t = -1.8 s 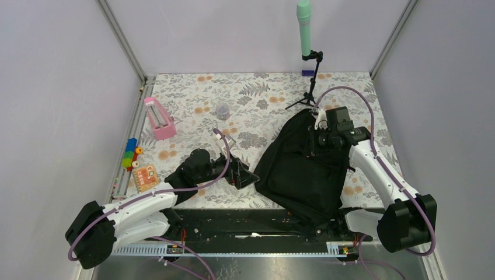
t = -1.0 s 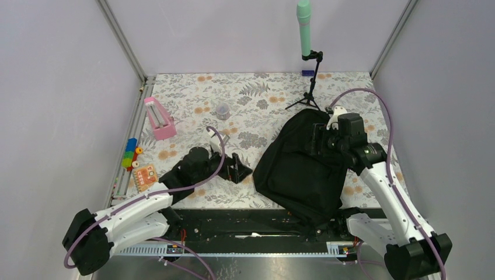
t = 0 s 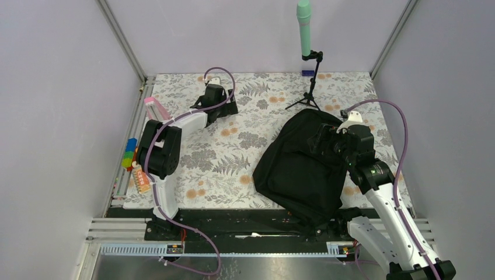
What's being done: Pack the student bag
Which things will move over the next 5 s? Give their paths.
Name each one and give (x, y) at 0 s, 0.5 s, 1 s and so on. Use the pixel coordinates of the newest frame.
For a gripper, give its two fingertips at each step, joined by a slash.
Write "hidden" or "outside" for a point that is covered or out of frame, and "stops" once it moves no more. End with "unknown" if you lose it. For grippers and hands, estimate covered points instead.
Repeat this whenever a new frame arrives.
small clear jar: (223, 111) (223, 111) (223, 111) hidden (254, 166) (260, 166) (264, 166) (275, 155) (304, 137) (321, 141) (326, 147)
robot's left gripper: (216, 112)/(235, 108) (213, 112)/(231, 108) (221, 110)/(231, 108) (239, 123)/(247, 128) (257, 156)/(263, 168) (263, 160)/(269, 172) (266, 158)/(272, 170) (265, 152)/(276, 173) (278, 148)/(289, 169) (298, 146)/(304, 163) (302, 146)/(306, 160)
robot's right gripper: (308, 140)/(327, 142) (309, 140)/(328, 142) (308, 141)/(327, 142) (290, 144)/(305, 147) (265, 152)/(278, 155) (255, 160)/(268, 162) (256, 162)/(264, 163) (265, 159)/(275, 159) (303, 131)/(315, 133) (320, 136)/(332, 140) (325, 142)/(338, 146)

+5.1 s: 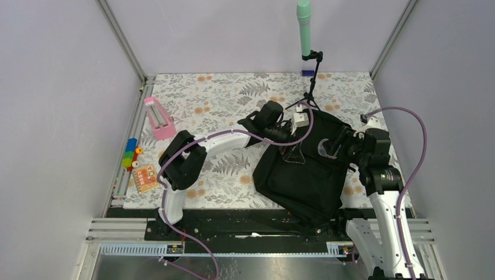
small clear jar: (327, 149) (321, 150) (319, 152) (316, 155) (313, 157) (311, 158) (308, 159) (306, 160) hidden hidden hidden
robot's left gripper: (303, 148)/(306, 162) (304, 154)/(306, 164) (304, 162)/(304, 162) (301, 161)/(302, 166) (302, 161)/(303, 169) (300, 162)/(301, 165) (295, 169)/(296, 170) (294, 171)/(294, 172) (291, 172)/(291, 172) (289, 169)/(289, 170) (284, 155)/(294, 175)
robot's right gripper: (325, 143)/(337, 147) (318, 143)/(330, 147) (311, 146)/(322, 149) (309, 148)/(321, 151) (310, 153)/(321, 155) (309, 154)/(320, 157) (307, 154)/(319, 157) (298, 160)/(310, 162) (288, 169)/(298, 169) (285, 169)/(302, 167) (309, 143)/(331, 146)

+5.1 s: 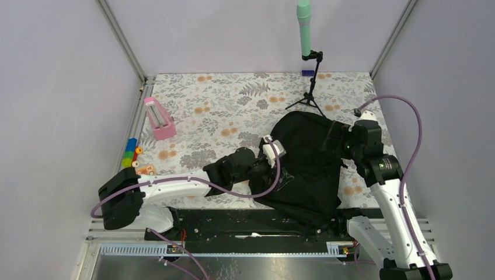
black backpack: (300, 168) (299, 168) (299, 168) (282, 157) (272, 156) stops
orange spiral notebook: (145, 178) (145, 178) (145, 178) hidden (145, 178) (145, 178) hidden hidden (147, 178) (151, 177) (164, 164)
robot's left gripper: (281, 155)/(293, 176) (255, 156)/(273, 160) (272, 160)/(272, 160) (260, 134)/(260, 134) (263, 126)/(263, 126) (269, 110)/(276, 116) (224, 100)/(245, 109) (160, 157)/(181, 147) (127, 182)/(139, 161) (135, 188)/(143, 169) (156, 170)/(163, 158)
robot's right gripper: (322, 141)/(344, 147) (323, 153)/(342, 161) (328, 155)/(328, 155) (309, 158)/(309, 158) (283, 159)/(283, 159) (272, 159)/(276, 160) (291, 145)/(309, 150) (296, 145)/(315, 149) stops

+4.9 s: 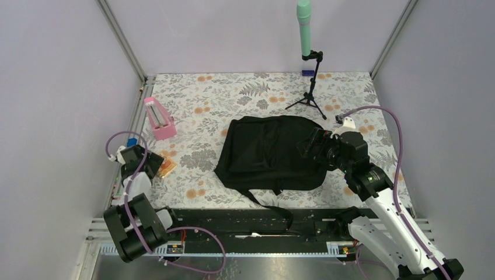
orange spiral notebook: (163, 166) (175, 153) (180, 148) (178, 155) (180, 166) (181, 168) (181, 168) (179, 168) (184, 159) (207, 139) (240, 131)
robot's left gripper: (153, 173)/(160, 160) (172, 158)/(175, 155) (174, 153)/(175, 152) (170, 148)/(171, 148) (185, 138)/(185, 138) (178, 161)/(189, 156) (183, 164)/(191, 162) (186, 164)/(188, 164) (186, 156)/(187, 156) (210, 138)/(211, 138) (234, 132)/(235, 133)
robot's right gripper: (297, 144)/(316, 147) (298, 144)/(317, 147) (298, 145)/(316, 147) (293, 149)/(310, 149) (281, 155)/(295, 154) (276, 161)/(290, 159) (276, 160)/(291, 158) (277, 159)/(291, 157) (277, 159)/(292, 157) (265, 162)/(274, 155) (257, 158)/(262, 148)

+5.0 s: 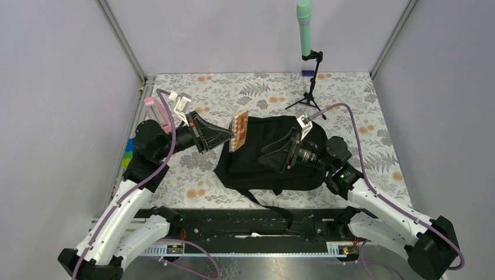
orange spiral notebook: (239, 131) (255, 139) (263, 145) (270, 140) (288, 130) (305, 142) stops
robot's left gripper: (234, 132)/(234, 133) (247, 141)/(247, 141) (253, 147)/(253, 147) (251, 144)/(251, 149) (229, 124)/(246, 133) (247, 137)/(266, 142) (252, 149)/(266, 153) (267, 159)/(276, 162) (265, 162)/(275, 165) (276, 162)/(285, 165) (294, 161)/(300, 168)
robot's right gripper: (258, 158)/(262, 149) (259, 156)/(260, 142) (265, 152)/(264, 139) (268, 147)/(268, 147) (291, 132)/(291, 132) (307, 143)/(307, 143) (306, 147)/(306, 147) stops

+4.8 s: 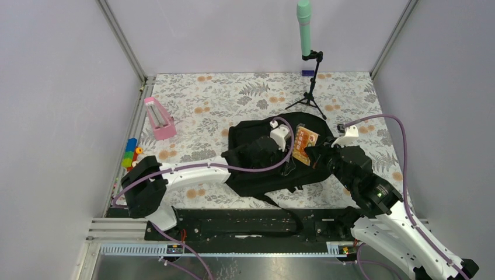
orange spiral notebook: (305, 145) (306, 143) (301, 144) (292, 147) (292, 143) (287, 143) (282, 146) (278, 149) (274, 152) stops
robot's left gripper: (287, 161)/(295, 165) (297, 160)/(305, 169) (275, 143)/(292, 157) (256, 146)/(275, 151) (256, 148)/(275, 152) (258, 143)/(278, 147) (245, 142)/(264, 145) (237, 154)/(255, 155) (237, 155)/(255, 156) (236, 160)/(249, 160) (239, 159)/(247, 160)
robot's right gripper: (307, 148)/(307, 148) (314, 148)/(314, 148) (307, 145)/(307, 145) (294, 150)/(294, 150) (298, 144)/(298, 144) (289, 144)/(289, 144) (289, 145)/(289, 145) (281, 155)/(281, 155) (269, 156)/(269, 156) (269, 152)/(269, 152) (262, 157)/(262, 157)

